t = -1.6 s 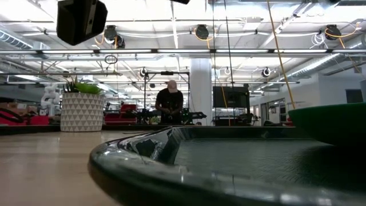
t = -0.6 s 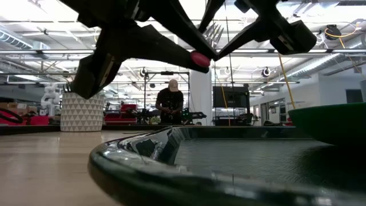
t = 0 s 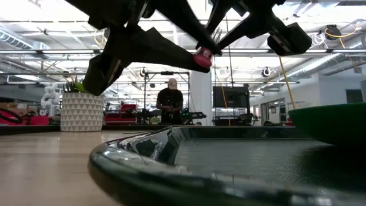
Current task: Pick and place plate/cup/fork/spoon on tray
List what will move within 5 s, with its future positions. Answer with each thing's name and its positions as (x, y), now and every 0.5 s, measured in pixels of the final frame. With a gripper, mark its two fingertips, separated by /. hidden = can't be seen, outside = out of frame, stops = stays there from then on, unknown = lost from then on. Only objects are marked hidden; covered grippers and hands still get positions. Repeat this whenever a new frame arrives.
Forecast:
fork with red handle: (206, 51) (264, 70) (321, 88) (317, 139) (319, 139) (319, 150) (319, 156) (319, 156) (319, 156) (319, 156) (318, 153)
robot's left gripper: (214, 66)/(224, 53) (178, 29)/outside outside outside outside outside outside outside outside outside outside
robot's right gripper: (212, 49)/(208, 45) (246, 61)/(240, 58) (301, 97)/(291, 93) (299, 134)/(289, 131) (301, 135)/(286, 132) (308, 135)/(280, 129) (265, 66)/(238, 64) (249, 92)/(241, 92) (257, 128)/(254, 128) (271, 140)/(268, 139) (288, 141)/(284, 141)

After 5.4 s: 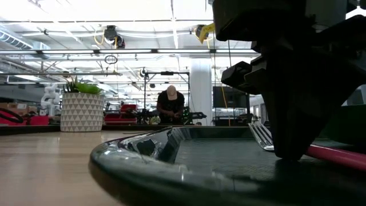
fork with red handle: (316, 152) (315, 150) (315, 149) (316, 149) (317, 148) (315, 148) (284, 142) (284, 147) (284, 147) (293, 148) (299, 148)
dark green tray: (236, 167) (240, 165) (245, 164) stops
robot's right gripper: (281, 140)/(278, 140) (268, 138)/(265, 137) (255, 120)/(252, 120) (246, 127)/(244, 127) (249, 129)/(248, 129) (251, 103)/(249, 103) (260, 118)/(259, 117) (247, 114)/(245, 114) (264, 94)/(261, 94) (273, 137)/(270, 136) (288, 141)/(284, 141)

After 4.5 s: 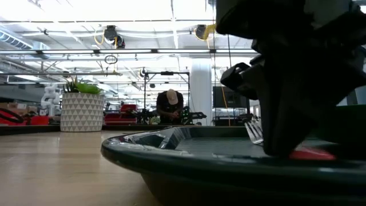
fork with red handle: (293, 148) (299, 148) (306, 147) stops
metal spoon: (139, 132) (139, 132) (139, 132) (139, 132) (139, 132) (139, 132) (139, 132) (139, 132) (139, 132) (143, 132) (159, 113)
robot's left gripper: outside outside outside outside (191, 29)/(207, 16) (168, 81)/(182, 78) (155, 111)/(167, 112) (146, 124)/(156, 128) (145, 132)/(154, 137) (152, 137)/(153, 137) (166, 110)/(166, 110)
robot's right gripper: (273, 137)/(270, 136) (288, 141)/(284, 141) (300, 134)/(296, 134) (280, 16)/(277, 17) outside outside outside outside outside outside (350, 14)/(347, 15)

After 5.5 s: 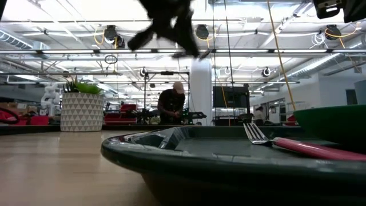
metal spoon: (189, 55) (241, 49) (289, 46) (265, 88) (249, 113) (244, 120) (246, 125) (249, 130) (253, 133) (258, 130) (250, 137)
robot's left gripper: (199, 61)/(199, 61) (273, 16)/(273, 16) (281, 51)/(282, 50) (245, 85)/(247, 84) (238, 124)/(239, 123) (238, 125)/(239, 125) (236, 140)/(237, 139) (235, 143)/(247, 138) (230, 145)/(253, 135) (223, 148)/(256, 134) (217, 151)/(252, 138)
robot's right gripper: (351, 15)/(347, 15) (352, 23)/(348, 24) stops

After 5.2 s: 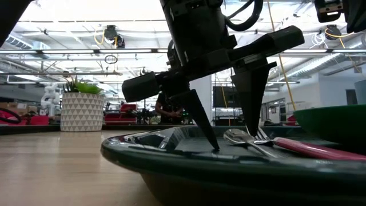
robot's left gripper: (216, 152)/(252, 139) (216, 132)/(250, 121) (216, 40)/(238, 31) (184, 35)/(199, 34) (164, 51)/(173, 56) (155, 61)/(161, 61) (158, 54)/(161, 52) (150, 65)/(156, 64) (134, 70)/(138, 67) (117, 74)/(117, 73) (116, 70)/(116, 70)
robot's right gripper: (352, 26)/(349, 26) (352, 26)/(349, 26) outside outside outside outside outside outside outside (299, 13)/(299, 13) (292, 26)/(292, 26)

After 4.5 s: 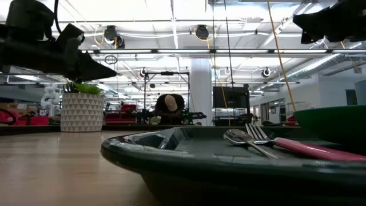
robot's left gripper: (117, 74)/(117, 73) (116, 70)/(116, 70) (116, 63)/(116, 63) (115, 59)/(115, 59) (115, 59)/(115, 59) (115, 59)/(115, 59) (115, 59)/(115, 59) (113, 73)/(113, 73) (111, 67)/(111, 67) (97, 45)/(97, 45) (89, 45)/(89, 45)
robot's right gripper: (299, 13)/(299, 13) (292, 26)/(292, 26) (281, 40)/(281, 40) (282, 46)/(282, 46) (285, 44)/(285, 44) (284, 54)/(284, 54) stops

